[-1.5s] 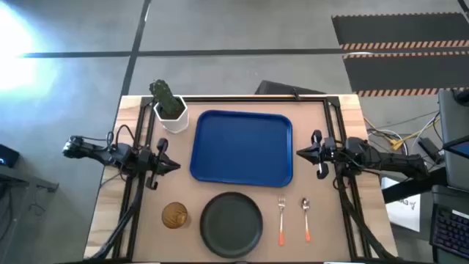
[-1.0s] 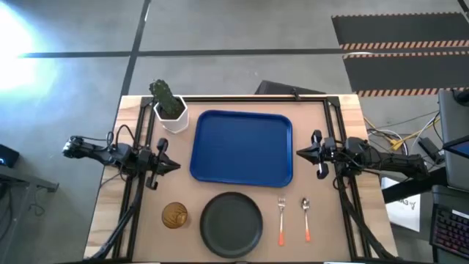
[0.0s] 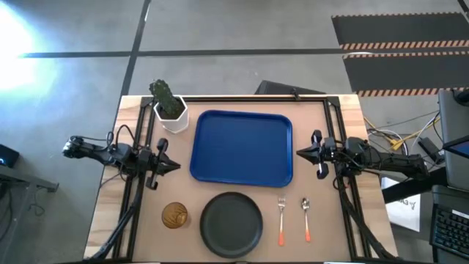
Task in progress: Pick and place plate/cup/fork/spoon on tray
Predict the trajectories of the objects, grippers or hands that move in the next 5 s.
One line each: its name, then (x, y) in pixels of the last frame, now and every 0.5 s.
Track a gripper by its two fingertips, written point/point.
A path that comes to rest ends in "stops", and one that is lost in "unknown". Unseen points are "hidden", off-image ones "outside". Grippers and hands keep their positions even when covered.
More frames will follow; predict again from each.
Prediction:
robot's left gripper: (181, 167)/(181, 167) (181, 167)/(181, 167) (181, 167)/(181, 167) (181, 167)/(181, 167) (171, 153)/(170, 153) (136, 131)/(135, 131) (146, 126)/(146, 126) (154, 129)/(154, 129) (150, 130)/(150, 130) (151, 134)/(151, 134) (151, 136)/(151, 136)
robot's right gripper: (297, 154)/(297, 154) (297, 154)/(297, 154) (297, 154)/(297, 154) (299, 150)/(299, 150) (307, 136)/(307, 136) (321, 128)/(321, 128) (315, 119)/(315, 119) (268, 143)/(268, 143) (248, 181)/(248, 181) (249, 199)/(250, 195) (248, 201)/(250, 195)

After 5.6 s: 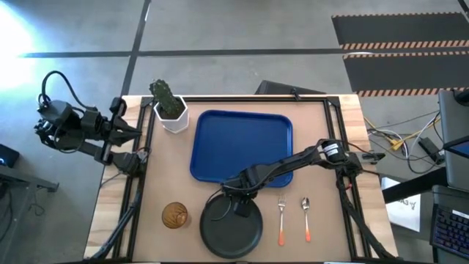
dark round plate: (232, 224) (231, 227) (230, 204) (231, 155) (241, 143) (254, 153) (256, 157) (243, 157) (237, 156) (233, 156) (232, 157)
robot's right gripper: (243, 202)/(245, 196) (243, 201)/(244, 199) (240, 186)/(240, 186) (250, 121)/(250, 121) (260, 121)/(260, 121) (266, 130)/(266, 130) (271, 140)/(271, 140) (254, 132)/(254, 132) (251, 135)/(251, 135) (251, 139)/(251, 139) (250, 141)/(251, 140)

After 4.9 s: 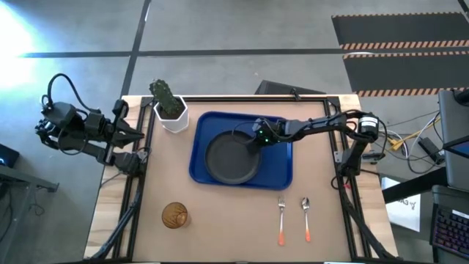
amber cup: (176, 216) (176, 216) (176, 216) (176, 216) (176, 216) (176, 216) (176, 216) (176, 215) (176, 214) (178, 215) (184, 209)
robot's left gripper: (153, 139)/(153, 139) (153, 139)/(153, 139) (162, 126)/(162, 126) (183, 166)/(183, 166) (184, 186)/(184, 186) (185, 187)/(185, 193) (173, 192)/(175, 199) (177, 198)/(178, 206) (180, 194)/(180, 202) (177, 198)/(178, 206) (180, 202)/(181, 202)
robot's right gripper: (251, 140)/(251, 140) (245, 137)/(248, 135) (237, 135)/(240, 132) (226, 119)/(226, 114) (241, 115)/(241, 109) (246, 119)/(246, 113) (255, 116)/(254, 110) stops

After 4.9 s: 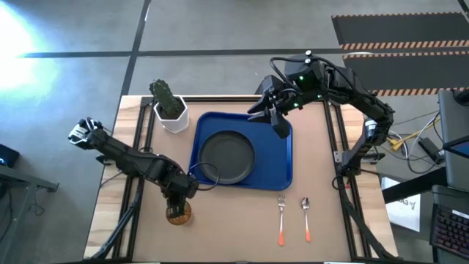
amber cup: (180, 213) (201, 197) (196, 150) (199, 137) (200, 125) (202, 118) (207, 119) (211, 122) (215, 124) stops
robot's left gripper: (180, 202)/(180, 203) (194, 183)/(194, 183) (184, 139)/(184, 139) (188, 121)/(188, 121) (188, 113)/(188, 113) (195, 110)/(195, 110) (200, 106)/(200, 106) (203, 113)/(203, 113) stops
robot's right gripper: (255, 117)/(254, 111) (257, 117)/(256, 111) (266, 116)/(266, 113) (278, 116)/(279, 116) (290, 115)/(290, 115) (288, 123)/(288, 123) (286, 124)/(286, 123) (286, 137)/(286, 137) (281, 161)/(281, 161) (284, 170)/(284, 170) (285, 178)/(285, 178)

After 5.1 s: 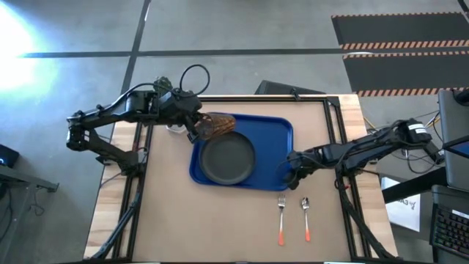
dark round plate: (227, 158) (238, 162) stops
blue tray: (243, 152) (253, 155) stops
robot's left gripper: (202, 115)/(202, 115) (202, 116)/(202, 116) (202, 115)/(202, 115) (207, 112)/(207, 112) (202, 113)/(202, 113) (209, 111)/(209, 111) (210, 112)/(210, 112) (212, 112)/(212, 112) (210, 110)/(210, 110) (208, 116)/(208, 116) (212, 113)/(212, 113)
robot's right gripper: (285, 179)/(285, 179) (296, 177)/(296, 177) (285, 151)/(285, 151) (281, 143)/(281, 143) (271, 151)/(271, 151) stops

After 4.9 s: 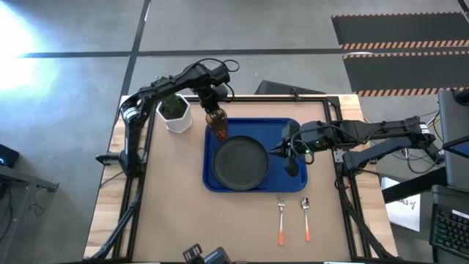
robot's left gripper: (212, 113)/(212, 113) (214, 112)/(215, 113) (215, 102)/(216, 104) (201, 108)/(202, 111) (195, 133)/(196, 137) (192, 142)/(193, 145) (188, 162)/(189, 165) (177, 158)/(178, 161) (173, 151)/(174, 154) stops
robot's right gripper: (270, 151)/(270, 151) (270, 151)/(270, 151) (270, 151)/(270, 151) (270, 151)/(270, 151) (270, 151)/(270, 151) (271, 154)/(271, 154) (272, 157)/(271, 152) (286, 165)/(286, 160) (292, 210)/(295, 205) (283, 231)/(287, 226) (274, 223)/(283, 219)

